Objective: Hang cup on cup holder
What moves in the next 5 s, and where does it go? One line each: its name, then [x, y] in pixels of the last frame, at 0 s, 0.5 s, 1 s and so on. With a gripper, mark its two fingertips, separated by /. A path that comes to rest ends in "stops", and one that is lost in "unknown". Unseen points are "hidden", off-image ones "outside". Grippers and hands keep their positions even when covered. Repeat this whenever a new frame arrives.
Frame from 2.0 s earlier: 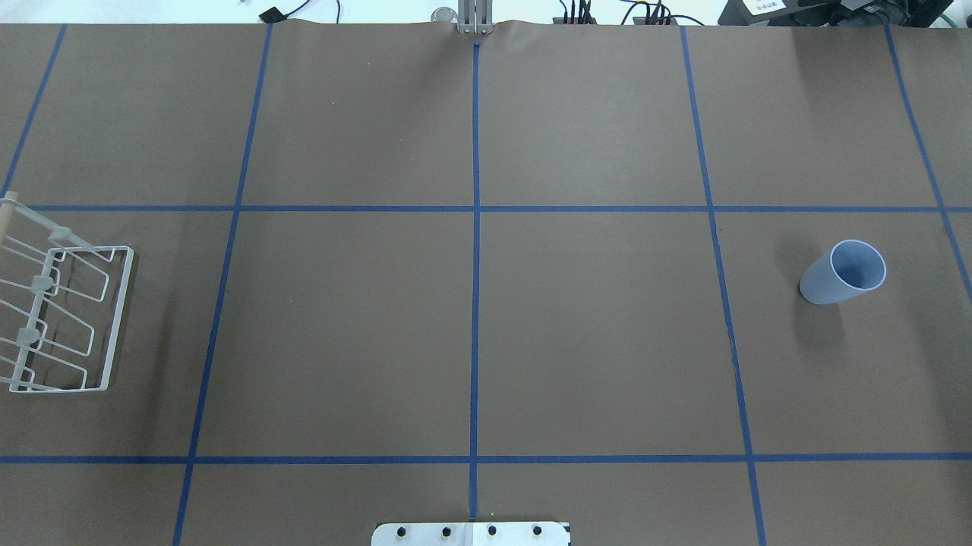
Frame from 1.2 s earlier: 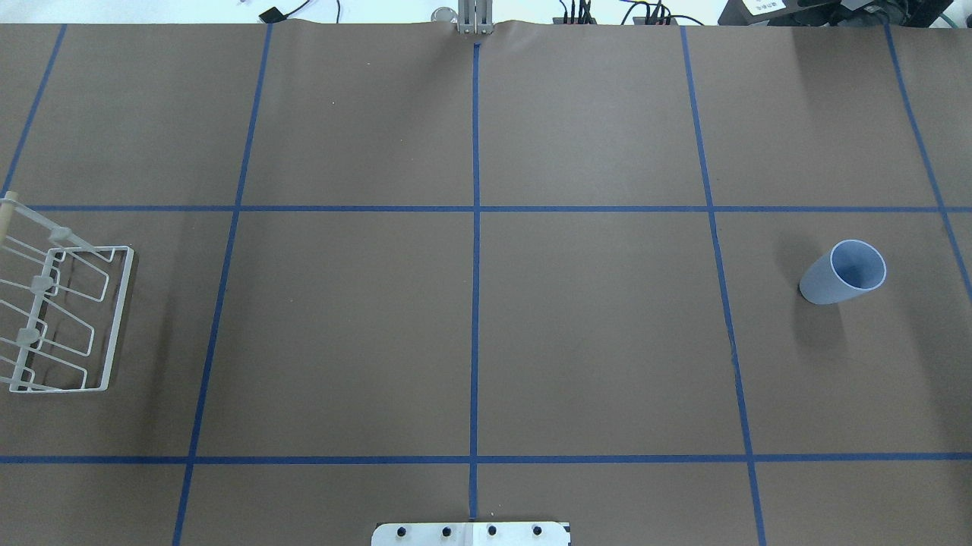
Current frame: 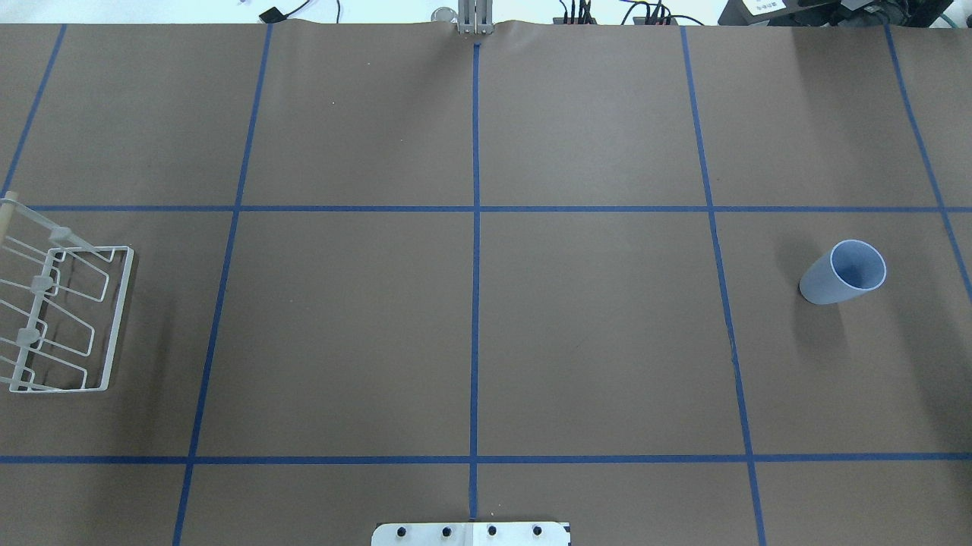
light blue cup: [843, 273] [843, 273] [843, 273] [844, 273] [843, 273] [832, 229] [778, 174] [713, 124] [629, 134] [543, 182] [495, 222]
robot's left gripper: outside outside outside outside outside outside outside outside [8, 101]/[24, 98] [137, 110]/[144, 109] [267, 143]/[266, 128]
robot's right gripper: outside [893, 214]/[942, 202] [861, 259]/[911, 243] [861, 281]/[899, 267] [864, 269]/[866, 268] [858, 222]/[859, 221] [804, 166]/[806, 165] [745, 117]/[747, 117] [666, 131]/[667, 131] [578, 188]/[579, 189] [532, 226]/[532, 226]

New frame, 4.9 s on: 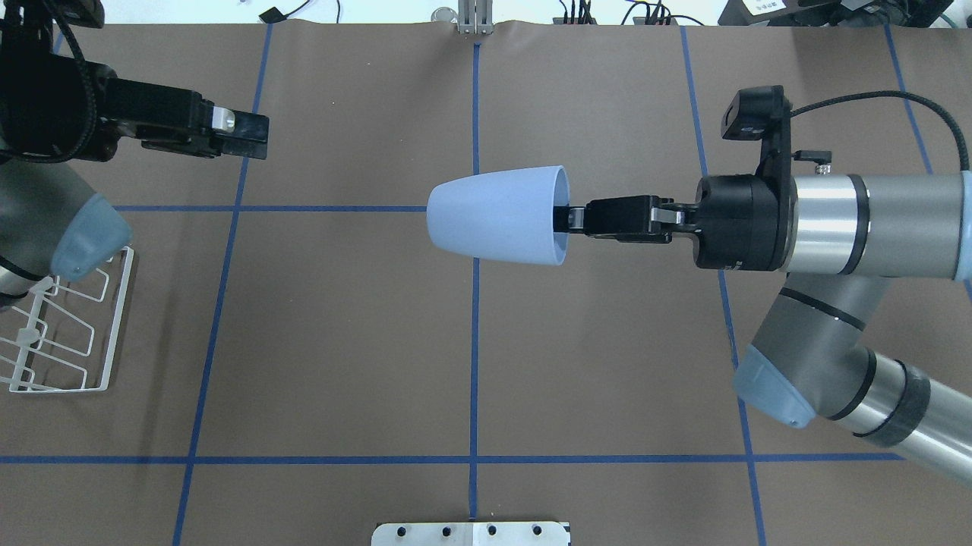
light blue cup: [503, 215] [439, 266] [405, 282] [400, 263] [395, 238] [380, 222] [365, 216] [349, 214] stops
robot's left gripper: [255, 142]/[257, 133] [299, 150]/[277, 100] [301, 174]/[266, 113] [295, 183]/[251, 114] [297, 192]/[254, 124] [305, 205]/[265, 140] [309, 212]/[271, 148] [311, 214]/[274, 152] [312, 213]/[278, 156] [312, 214]/[280, 162] [313, 213]/[283, 165]
robot's right gripper: [541, 219]/[541, 220] [481, 272]/[481, 272] [449, 284]/[450, 284] [447, 269]/[447, 269] [439, 245]/[439, 245] [425, 229]/[426, 230] [409, 218]/[410, 218] [398, 223]/[399, 224] stops

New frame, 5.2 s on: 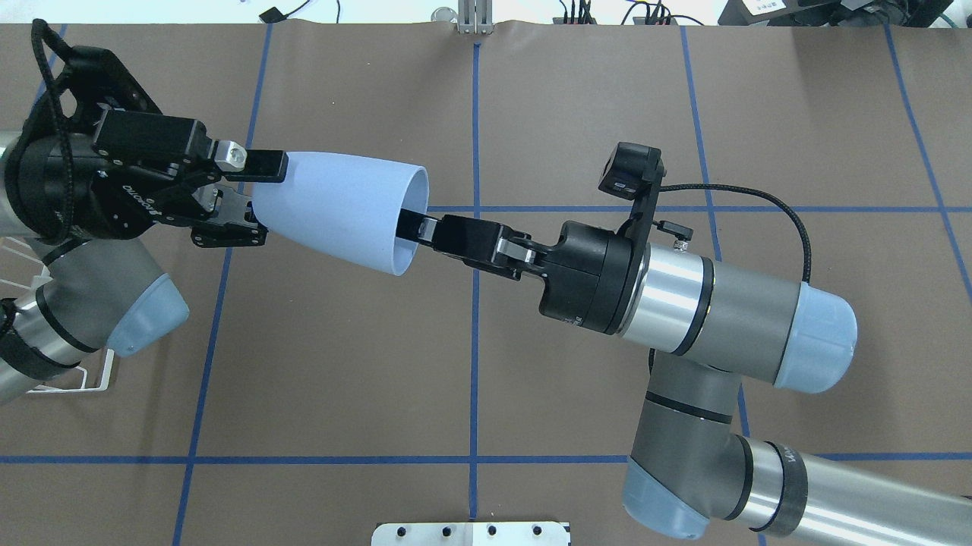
light blue cup: [343, 209] [341, 214] [339, 215] [337, 216] [334, 216] [330, 211] [338, 177] [324, 169] [252, 179] [166, 192] [113, 202]
robot's left gripper: [313, 212]/[285, 168] [309, 217]/[282, 175] [307, 218]/[280, 176] [303, 220]/[276, 178] [300, 220]/[272, 179] [295, 216]/[271, 182] [301, 177]/[293, 149] [276, 159]/[294, 139] [196, 160]/[233, 152] [119, 158]/[166, 162] [20, 189]/[73, 203]
robot's right gripper: [390, 219]/[392, 220] [386, 214]/[393, 218] [399, 213]/[422, 229] [434, 215]/[454, 230] [492, 159]/[522, 181] [575, 93]/[618, 120] [712, 67]/[764, 82] [851, 77]/[914, 71] outside outside outside

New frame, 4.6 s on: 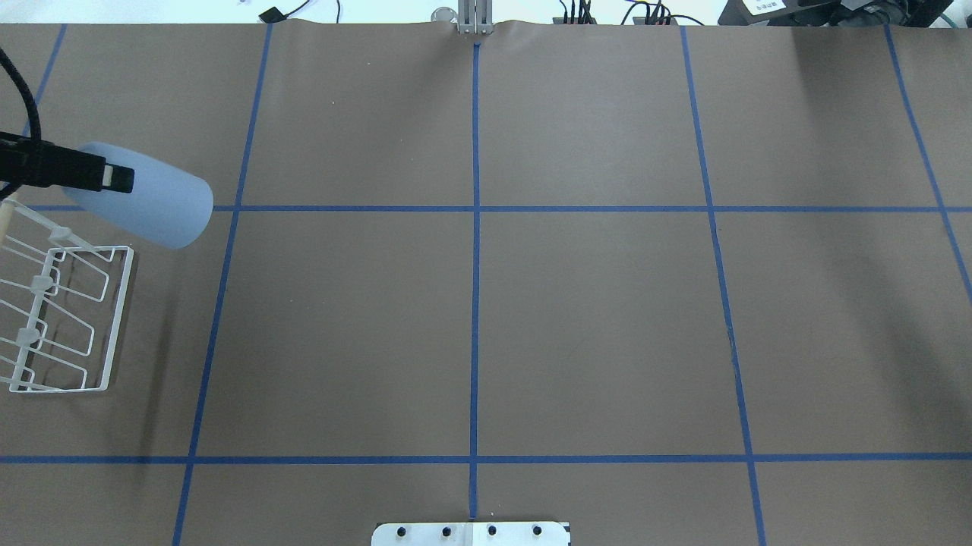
light blue cup: [141, 196] [102, 205] [62, 214] [35, 204] [41, 189] [43, 199] [41, 208] [39, 214] [40, 219] [53, 225] [66, 231]
robot's left gripper: [91, 164]/[140, 172] outside/[48, 214] outside/[23, 220] outside/[31, 189] outside/[36, 163] outside/[43, 177] outside/[37, 191] outside/[30, 202] outside/[36, 201] [9, 181]/[52, 192] [28, 194]/[71, 203]

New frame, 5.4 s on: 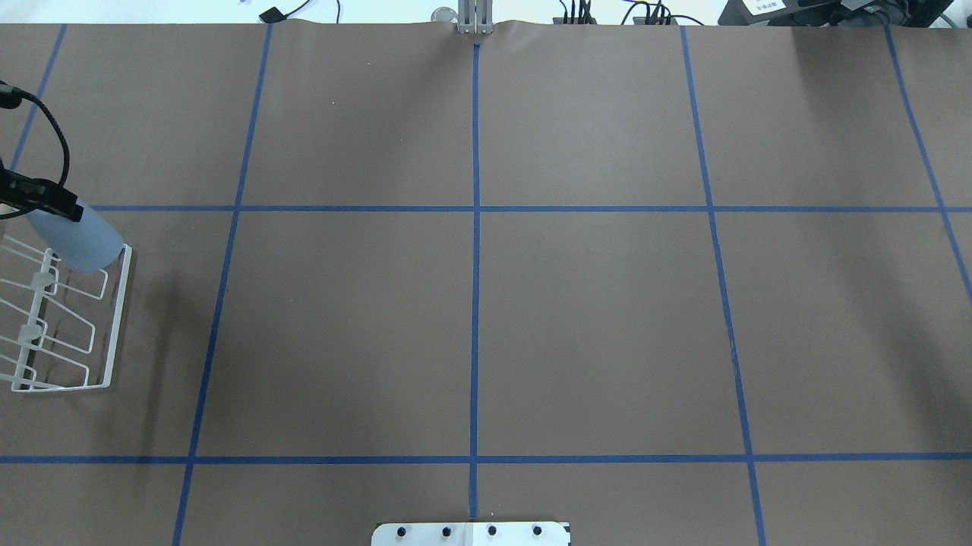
robot's left gripper: [37, 203]/[80, 211] [26, 194]/[84, 208] [17, 173]/[79, 191] outside outside outside outside outside outside outside outside

